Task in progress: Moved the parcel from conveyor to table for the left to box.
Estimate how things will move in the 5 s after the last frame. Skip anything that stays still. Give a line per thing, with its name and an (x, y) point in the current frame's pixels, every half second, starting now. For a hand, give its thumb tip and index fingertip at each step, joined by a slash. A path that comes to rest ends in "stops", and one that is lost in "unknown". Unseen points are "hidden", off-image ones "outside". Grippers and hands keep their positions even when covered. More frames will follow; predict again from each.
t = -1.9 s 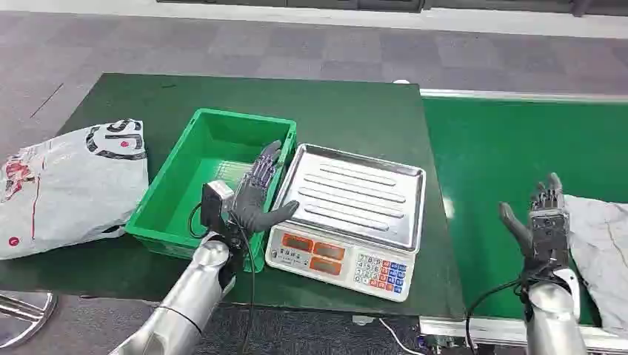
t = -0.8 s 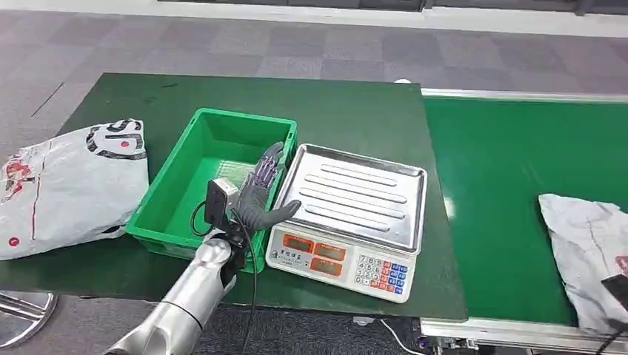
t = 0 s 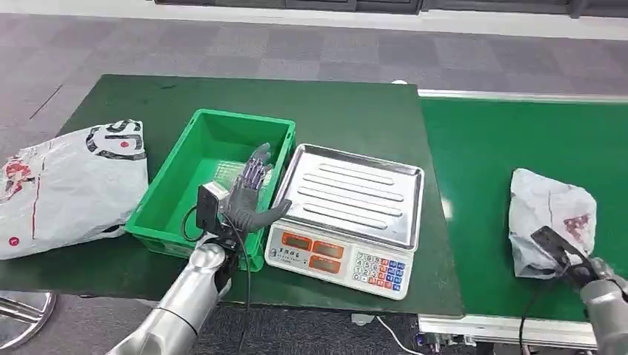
small grey plastic parcel with red print: (551, 222) (546, 196) (567, 147) (471, 161) (374, 175) (321, 180) (339, 176) stops
left robot hand: (290, 202)/(269, 144) (287, 205)/(266, 146) (294, 203)/(273, 144) (288, 193)/(260, 135) (282, 183)/(246, 125) (274, 176)/(235, 121) (268, 180)/(230, 127) (271, 184)/(238, 127) (348, 220)/(343, 155) (359, 247)/(370, 195) (344, 232)/(348, 199)
right robot hand: (554, 267)/(583, 245) (559, 218)/(584, 196) (590, 181)/(613, 165) (492, 197)/(508, 175) (393, 212)/(402, 184) (355, 213)/(359, 179) (416, 196)/(415, 149) (437, 213)/(427, 152) (440, 217)/(433, 150) (436, 198)/(431, 135) (429, 187)/(425, 126)

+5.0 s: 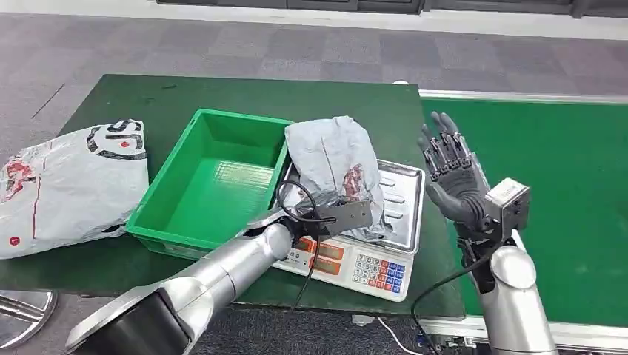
small grey plastic parcel with red print: (337, 175) (317, 156) (237, 127) (222, 176) (220, 190) (218, 198) stops
crumpled grey plastic parcel: hidden hidden (627, 210) (625, 217) (623, 224) (621, 231) (619, 237) (617, 244) (615, 247) (613, 249) (610, 251)
left robot hand: (343, 230)/(346, 199) (322, 187)/(314, 155) (242, 133)/(218, 100) (228, 170)/(207, 138) (207, 156)/(161, 117) (207, 149)/(147, 92) (266, 174)/(223, 113) (286, 180)/(244, 118) (292, 185)/(251, 121) (297, 190)/(258, 126) (302, 194)/(264, 129)
right robot hand: (429, 186)/(425, 126) (429, 183)/(424, 128) (439, 187)/(436, 132) (443, 198)/(439, 144) (453, 191)/(454, 144) (468, 180)/(478, 145) (538, 183)/(586, 171) (602, 227)/(624, 203) (598, 222)/(627, 187) (583, 209)/(626, 164) (570, 199)/(626, 147)

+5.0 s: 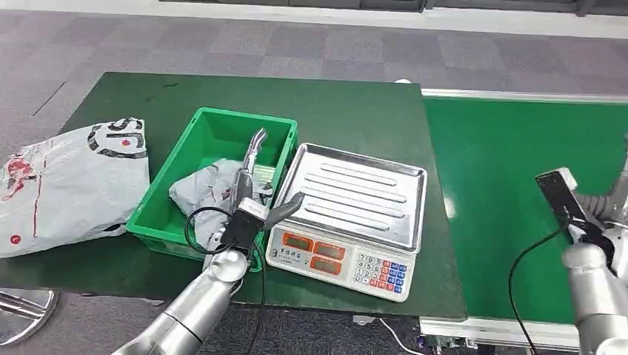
crumpled grey plastic parcel: (610, 251) (604, 251) (597, 252) (585, 239) (560, 165) (456, 165) (376, 181) (374, 181) (385, 184) (396, 207) (388, 233)
left robot hand: (302, 194)/(264, 129) (304, 195)/(267, 130) (307, 195)/(269, 130) (301, 194)/(263, 130) (293, 189)/(248, 127) (293, 184)/(244, 121) (295, 180)/(243, 117) (294, 177)/(241, 115) (287, 175)/(235, 116) (278, 178)/(233, 123) (283, 174)/(243, 116)
right robot hand: (569, 196)/(626, 143) (576, 240)/(624, 201) (583, 283)/(622, 259) (571, 262)/(611, 250) (569, 196)/(604, 175) (470, 177)/(495, 157) (379, 189)/(392, 168) (373, 195)/(385, 158) (401, 192)/(409, 142) (423, 217)/(419, 164) (400, 237)/(392, 192)

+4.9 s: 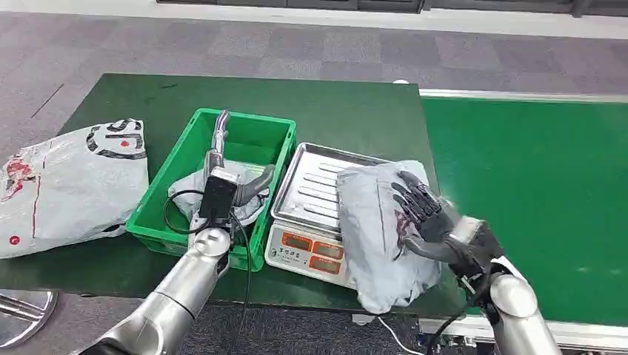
crumpled grey plastic parcel: (389, 233) (385, 232) (383, 233) (385, 235) (380, 232) (374, 229) (370, 227) (322, 192) (259, 148) (247, 173) (247, 181)
left robot hand: (272, 167)/(226, 111) (326, 202)/(311, 137) (364, 238)/(374, 167) (371, 260)/(388, 192) (371, 262)/(381, 204) (366, 251)/(371, 207) (351, 240)/(364, 202) (303, 193)/(301, 152) (239, 147)/(225, 108) (248, 169)/(228, 142) (249, 158)/(226, 125)
right robot hand: (403, 240)/(394, 194) (385, 224)/(384, 183) (379, 208)/(382, 166) (451, 203)/(445, 140) (516, 201)/(503, 124) (515, 197)/(503, 123) (523, 195)/(512, 123) (543, 183)/(534, 118) (545, 185)/(539, 122) (530, 187)/(526, 123) (522, 188)/(513, 130)

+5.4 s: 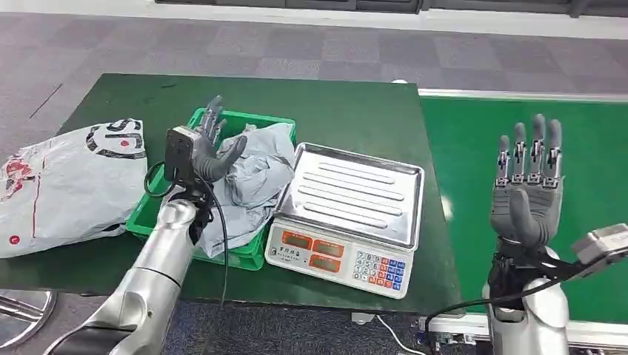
flat white plastic parcel with red print: hidden hidden hidden hidden hidden hidden (625, 223) (623, 231) (621, 236) (618, 242) (615, 246)
left robot hand: (244, 138)/(219, 96) (240, 146)/(259, 91) (228, 144)/(263, 90) (231, 155)/(264, 101) (261, 178)/(270, 124) (291, 193)/(290, 133) (316, 206)/(307, 141) (318, 207)/(308, 141) (319, 210)/(309, 146) (315, 209)/(303, 146) (306, 204)/(291, 144)
right robot hand: (517, 189)/(504, 136) (504, 192)/(495, 143) (502, 187)/(493, 141) (499, 185)/(498, 140) (496, 196)/(510, 153) (504, 204)/(525, 166) (510, 210)/(537, 178) (520, 208)/(550, 188) (573, 207)/(603, 200) (617, 236)/(627, 213) (603, 246)/(625, 224)

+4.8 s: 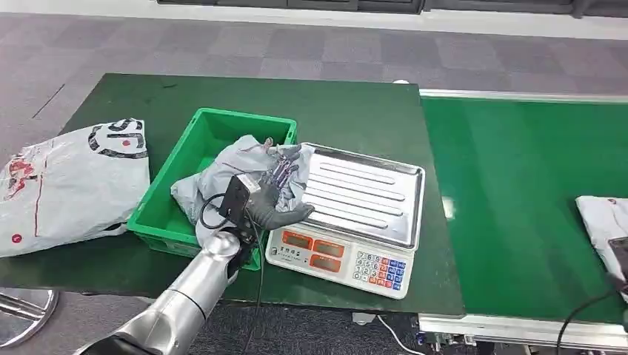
crumpled grey plastic parcel: (254, 186) (252, 182) (254, 181) (249, 180) (244, 181) (241, 181) stops
flat white plastic parcel with red print: (616, 245) (612, 247) (609, 249) (603, 250) (596, 252) (574, 257) (569, 257) (557, 257) (544, 256) (512, 246) (495, 231)
left robot hand: (313, 208)/(299, 146) (296, 199)/(279, 140) (296, 196)/(272, 135) (286, 187)/(260, 134) (274, 185)/(248, 141) (269, 185)/(242, 143) (264, 186)/(237, 144) (267, 185)/(242, 150) (269, 185)/(244, 153) (263, 187)/(239, 154) (261, 187)/(235, 154)
right robot hand: (615, 255)/(627, 228) (585, 232)/(623, 220) (579, 231)/(614, 218) (585, 271)/(617, 261) (573, 276)/(605, 265) (547, 261)/(585, 257) (542, 215)/(572, 195) (560, 233)/(603, 215) (541, 269)/(579, 255) (514, 257)/(540, 240) (498, 244)/(520, 225)

